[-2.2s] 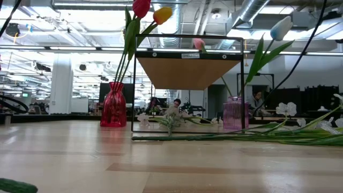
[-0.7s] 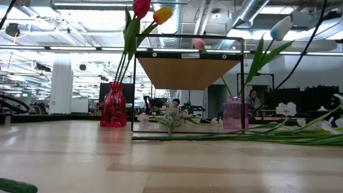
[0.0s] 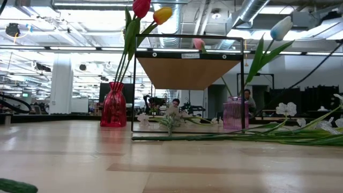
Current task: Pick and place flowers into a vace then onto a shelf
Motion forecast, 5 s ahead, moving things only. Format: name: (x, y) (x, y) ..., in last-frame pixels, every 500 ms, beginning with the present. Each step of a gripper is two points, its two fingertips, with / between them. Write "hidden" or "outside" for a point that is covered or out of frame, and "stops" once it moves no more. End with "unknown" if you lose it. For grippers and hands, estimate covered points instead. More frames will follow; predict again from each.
blue and white tulip: hidden (241, 8) (242, 17) (238, 26) (232, 30) (227, 36) (223, 42) (220, 49) (220, 59) (220, 63) (221, 66)
robot's right gripper: outside outside (236, 27)/(236, 28) (234, 36)/(234, 36) (228, 34)/(228, 34) (222, 43)/(222, 43) (217, 50)/(217, 50) (217, 59)/(217, 60) (217, 65)/(218, 65) (217, 66)/(218, 68) (218, 69)/(218, 71)

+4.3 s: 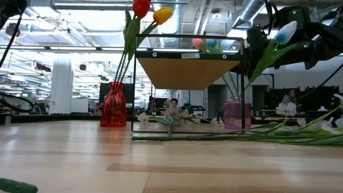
robot's right gripper: (217, 66)/(218, 67) (217, 66)/(218, 68) (218, 69)/(219, 73) (219, 69)/(219, 74) (223, 58)/(223, 63) (224, 31)/(226, 35) (232, 11)/(234, 16) (234, 7)/(234, 12) outside outside outside

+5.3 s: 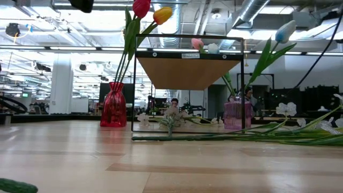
white flower bunch with long green stem: (289, 133) (289, 133) (289, 133) (290, 133) (291, 134) (292, 134) (289, 116) (291, 77) (292, 37) (282, 13) (267, 5)
robot's right gripper: outside outside/(324, 36) (294, 76)/(284, 78) (282, 130)/(275, 123) (275, 144)/(270, 136) (287, 148)/(286, 148) (306, 117)/(306, 117) (320, 44)/(320, 44) outside outside outside

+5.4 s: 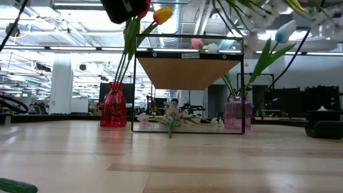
white flower bunch with long green stem: (257, 3) (250, 2) (241, 1) (236, 0) (255, 0) (273, 0) hidden (177, 0) hidden hidden (89, 0)

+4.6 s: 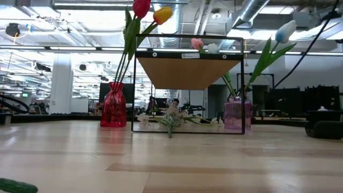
white flower bunch with long green stem: hidden (91, 0) (101, 4) (110, 12) (116, 22) (115, 29) (115, 31) (116, 37) (118, 44) stops
robot's left gripper: outside outside (110, 12)/(110, 12) (120, 33)/(120, 33) (125, 46)/(125, 46) (123, 50)/(123, 50) (123, 52)/(123, 51) (123, 52)/(123, 51) (123, 54)/(123, 52) (123, 58)/(123, 55) (122, 63)/(121, 57)

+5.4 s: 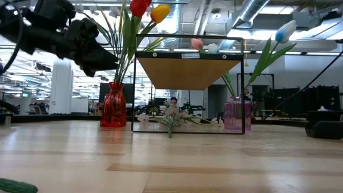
robot's left gripper: (119, 66)/(117, 60) (88, 61)/(88, 55) (71, 35)/(66, 22) (40, 15)/outside outside outside outside outside outside outside outside

